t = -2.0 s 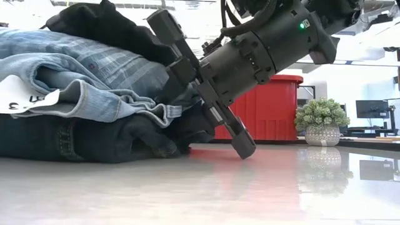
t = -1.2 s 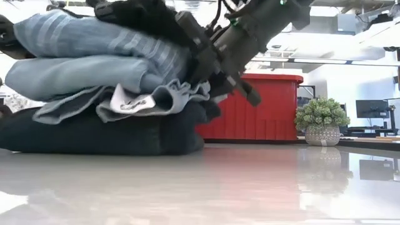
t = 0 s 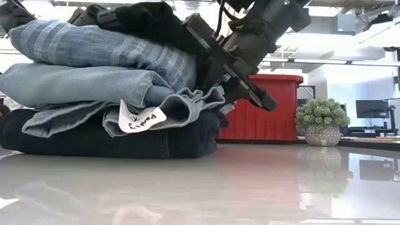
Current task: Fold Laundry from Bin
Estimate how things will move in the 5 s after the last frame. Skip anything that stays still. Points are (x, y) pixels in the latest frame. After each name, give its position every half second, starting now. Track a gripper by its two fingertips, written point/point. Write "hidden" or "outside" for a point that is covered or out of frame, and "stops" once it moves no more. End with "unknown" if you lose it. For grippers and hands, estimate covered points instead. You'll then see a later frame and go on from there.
stack of folded clothes: (112, 86) (112, 86) (112, 88) (115, 89) (119, 90) (137, 79) (156, 68) (175, 38) (192, 20) (206, 26) (205, 49)
robot's left gripper: (126, 115)/(135, 102) (112, 118)/(123, 96) (94, 129)/(108, 113) (94, 154)/(109, 138) (104, 151)/(113, 141) (123, 131)/(125, 129) (152, 91)/(152, 89) (177, 42)/(177, 40) (187, 21)/(187, 19) (205, 22)/(205, 21) (203, 52)/(203, 51)
robot's right gripper: (188, 107)/(197, 114) (190, 108)/(200, 116) (190, 108)/(200, 116) (182, 102)/(191, 111) (185, 107)/(194, 115) (187, 110)/(195, 117) (209, 79)/(216, 86) (220, 28)/(225, 36) (222, 16)/(226, 22) (226, 22)/(229, 27) (222, 51)/(224, 55)

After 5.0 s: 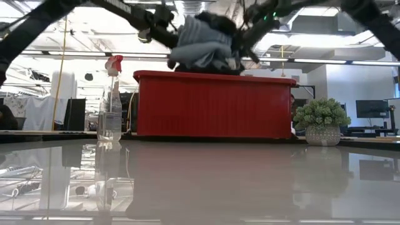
stack of folded clothes: (205, 49) (206, 75) (205, 83) hidden hidden hidden hidden hidden hidden hidden hidden
robot's left gripper: (203, 52)/(203, 51) (199, 80)/(199, 79) (191, 92)/(196, 88) (177, 89)/(183, 87) (200, 70)/(205, 66) (213, 87)/(218, 84) (211, 84)/(216, 81) (209, 34)/(212, 28) outside (173, 6)/(173, 6) (144, 34)/(144, 34)
robot's right gripper: (222, 51)/(224, 55) (219, 85)/(222, 88) (229, 98)/(233, 101) (236, 104)/(242, 106) (246, 97)/(251, 99) (241, 91)/(250, 96) (249, 61)/(257, 67) (242, 14)/(247, 26) outside/(246, 8) (256, 13)/(254, 33) (252, 33)/(251, 41)

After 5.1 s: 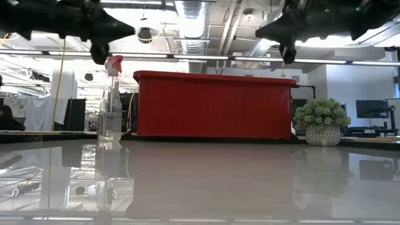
robot's left gripper: (137, 31)/(137, 31) (113, 22)/(113, 22) (107, 28)/(107, 28) (109, 40)/(109, 40) (111, 61)/(111, 61) (105, 73)/(105, 73) stops
robot's right gripper: (254, 31)/(254, 33) (272, 47)/(272, 47) (292, 64)/(292, 64) (297, 76)/(297, 76) (305, 99)/(305, 100) (308, 105)/(308, 105) stops

